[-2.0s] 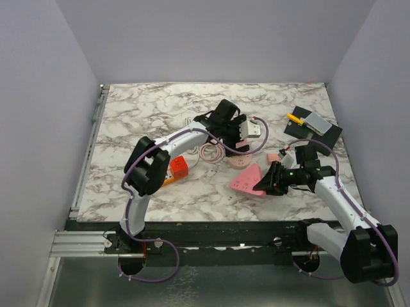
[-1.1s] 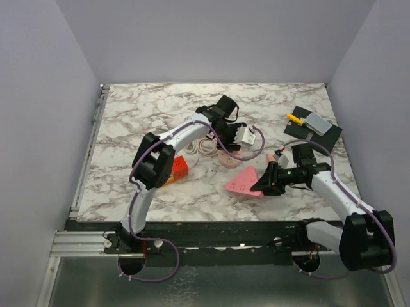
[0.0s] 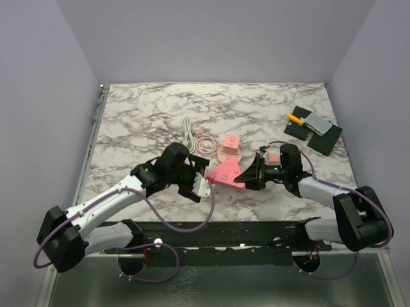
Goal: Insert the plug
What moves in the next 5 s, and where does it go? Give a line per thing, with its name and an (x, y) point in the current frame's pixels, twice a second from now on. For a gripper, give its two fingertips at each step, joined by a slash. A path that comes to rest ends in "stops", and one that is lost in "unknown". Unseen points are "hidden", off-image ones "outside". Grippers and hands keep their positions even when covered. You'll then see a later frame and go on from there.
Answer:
robot's left gripper: (206, 164)/(200, 187) (209, 158)/(205, 178) (211, 159)/(209, 168) (210, 160)/(208, 165) (208, 160)/(206, 165) (206, 166)/(204, 171) (210, 170)/(208, 174) (211, 168)/(208, 172) (209, 155)/(206, 158) (215, 152)/(213, 155) (214, 154)/(213, 157)
robot's right gripper: (235, 181)/(237, 185) (233, 177)/(234, 182) (233, 175)/(233, 179) (234, 178)/(234, 186) (232, 178)/(232, 182) (230, 182)/(232, 186) (233, 189)/(235, 192) (232, 188)/(234, 190) (229, 179)/(229, 183) (229, 164)/(228, 167) (231, 169)/(230, 172)

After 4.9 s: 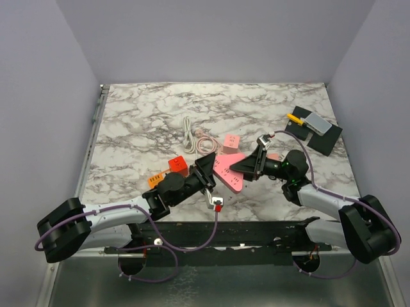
pink triangular power strip: (229, 170) (229, 171) (227, 171) (229, 175) (230, 178) (227, 177) (225, 176) (222, 172) (220, 176) stops
robot's left gripper: (214, 154)/(213, 157) (214, 152)/(211, 161) (215, 158)/(215, 186) (207, 167)/(212, 182) (213, 171)/(215, 184) (211, 171)/(214, 183) (213, 181)/(213, 183) (210, 178)/(210, 180) (201, 158)/(208, 170) (197, 142)/(203, 161) (205, 148)/(209, 167)
robot's right gripper: (230, 167)/(229, 171) (231, 172)/(231, 174) (229, 172)/(231, 172) (234, 181)/(235, 180) (231, 179)/(232, 178) (230, 179)/(231, 178) (225, 177)/(226, 174) (227, 182)/(228, 181) (228, 185)/(229, 186) (227, 190)/(229, 192) (229, 184)/(230, 186)

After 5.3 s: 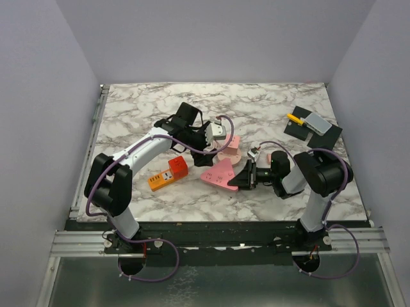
robot's left gripper: (211, 146)/(213, 165) (218, 148)/(220, 167) (218, 142)/(221, 161) (219, 139)/(223, 158) (221, 141)/(225, 161) (220, 143)/(225, 161) (219, 144)/(223, 163) (219, 143)/(224, 162) (225, 139)/(230, 158) stops

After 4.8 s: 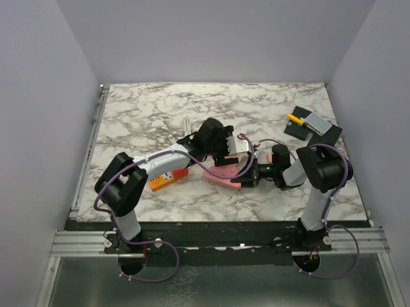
pink triangular power strip: (224, 175) (224, 175) (224, 175) (224, 176) (226, 176) (227, 177) (227, 177) (227, 177) (227, 177) (226, 180) (224, 187)
coiled pink cable: hidden hidden hidden (208, 145) (208, 145) (208, 145) (208, 145) (208, 145) (208, 146) (206, 149) (202, 154)
robot's left gripper: (226, 138)/(229, 158) (227, 136)/(230, 156) (225, 139)/(227, 160) (229, 151)/(231, 171) (226, 156)/(227, 174) (217, 139)/(221, 159) (227, 127)/(216, 146) (237, 134)/(219, 146) (243, 139)/(224, 148) (241, 139)/(228, 144) (234, 148)/(221, 153)
robot's right gripper: (232, 182)/(232, 185) (232, 182)/(232, 185) (232, 183)/(232, 185) (232, 184)/(232, 186) (232, 181)/(235, 187) (237, 175)/(249, 182) (242, 189)/(258, 194) (244, 193)/(259, 200) (240, 200)/(252, 206) (238, 199)/(249, 205) (237, 196)/(249, 201)

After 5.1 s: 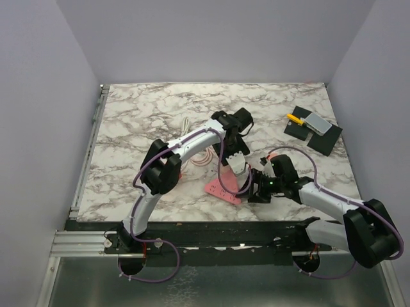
pink triangular power strip: (224, 188) (224, 188) (233, 186) (240, 181) (244, 178) (245, 178) (245, 178) (247, 178) (248, 178) (254, 183) (254, 184)
robot's left gripper: (233, 146)/(221, 153) (227, 131)/(214, 148) (200, 168)/(185, 185) (216, 180)/(201, 195) (223, 187)/(207, 202) (235, 199)/(216, 211) (217, 180)/(201, 197) (228, 179)/(214, 196) (228, 189)/(212, 205) (247, 194)/(230, 210) (232, 157)/(224, 178)
robot's right gripper: (237, 195)/(248, 200) (230, 195)/(242, 197) (241, 192)/(252, 194) (250, 185)/(264, 188) (248, 188)/(265, 195) (246, 187)/(264, 197) (249, 183)/(263, 192) (248, 183)/(264, 193) (244, 187)/(258, 199) (251, 178)/(265, 190) (256, 179)/(269, 189)

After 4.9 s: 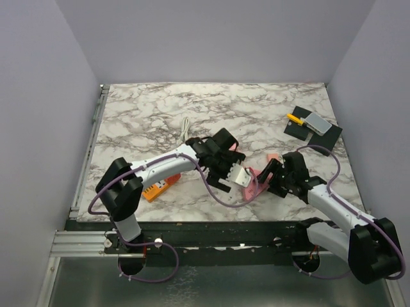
pink triangular power strip: (254, 184) (254, 185) (252, 185) (251, 184) (250, 183) (248, 181) (246, 176) (245, 171) stops
robot's left gripper: (232, 165)/(222, 186) (245, 161)/(234, 181) (248, 168)/(238, 178) (246, 165)/(237, 174) (243, 164)/(235, 173) (243, 162)/(235, 172) (245, 157)/(236, 169) (255, 137)/(245, 158) (218, 112)/(212, 134) (222, 126)/(214, 145) (219, 145)/(212, 163)
robot's right gripper: (256, 179)/(269, 189) (257, 180)/(269, 189) (255, 178)/(266, 187) (251, 174)/(261, 182) (249, 172)/(258, 180) (248, 171)/(257, 179) (247, 169)/(255, 177) (246, 168)/(254, 176) (247, 174)/(261, 184) (249, 173)/(265, 182) (251, 170)/(266, 181)

